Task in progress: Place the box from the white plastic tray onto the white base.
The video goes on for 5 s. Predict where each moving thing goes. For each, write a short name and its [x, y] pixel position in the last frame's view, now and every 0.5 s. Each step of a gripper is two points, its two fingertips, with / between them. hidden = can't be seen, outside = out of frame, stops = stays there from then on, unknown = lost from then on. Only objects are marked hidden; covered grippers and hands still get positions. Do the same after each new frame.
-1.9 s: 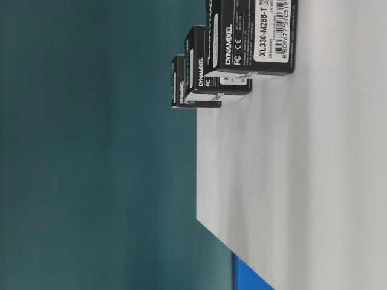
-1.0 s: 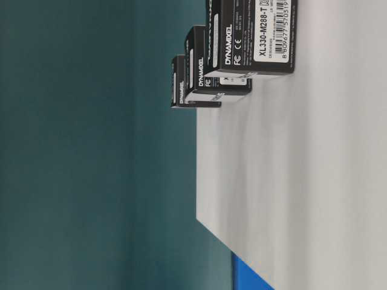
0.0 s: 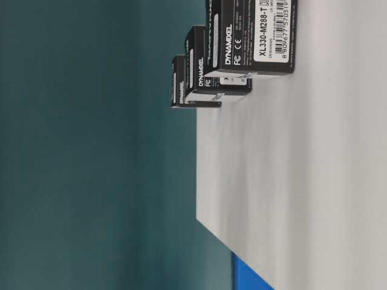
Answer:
black and white Dynamixel box: hidden hidden hidden hidden hidden hidden hidden hidden hidden [233, 1] [268, 4]

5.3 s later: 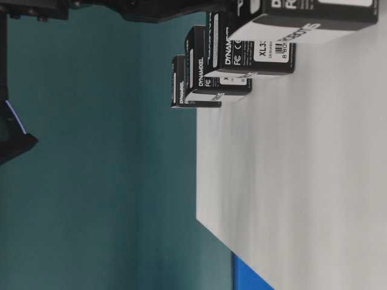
black and white Dynamixel box: [304, 7] [314, 8] [321, 10] [322, 13] stops
black robot gripper: [266, 5]/[278, 0] [277, 6]/[289, 0] [284, 7]/[296, 0] [287, 12]/[299, 0] [280, 16]/[291, 0] [212, 21]/[212, 1] [91, 45]/[79, 2] outside outside outside outside

